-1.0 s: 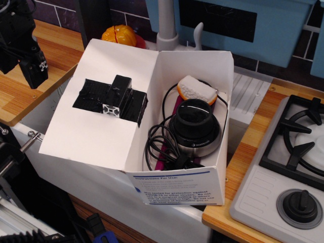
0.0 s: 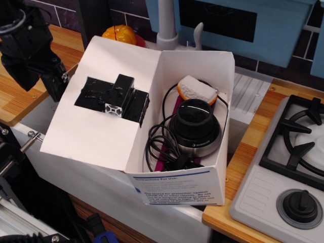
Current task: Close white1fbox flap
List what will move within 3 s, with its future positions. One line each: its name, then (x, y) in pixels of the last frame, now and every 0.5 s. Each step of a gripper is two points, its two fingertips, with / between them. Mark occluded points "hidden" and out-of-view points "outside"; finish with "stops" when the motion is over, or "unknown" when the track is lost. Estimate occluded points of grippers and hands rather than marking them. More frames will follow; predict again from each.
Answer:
white cardboard box flap: (103, 103) (107, 96) (118, 91) (130, 89) (150, 86) (179, 104) (185, 116)
black robot gripper: (28, 90)/(57, 101) (35, 70)/(67, 82) (50, 46)/(85, 62) (71, 43)/(108, 56) (109, 46)/(149, 56) (153, 70)/(196, 81) (169, 89)/(210, 97)

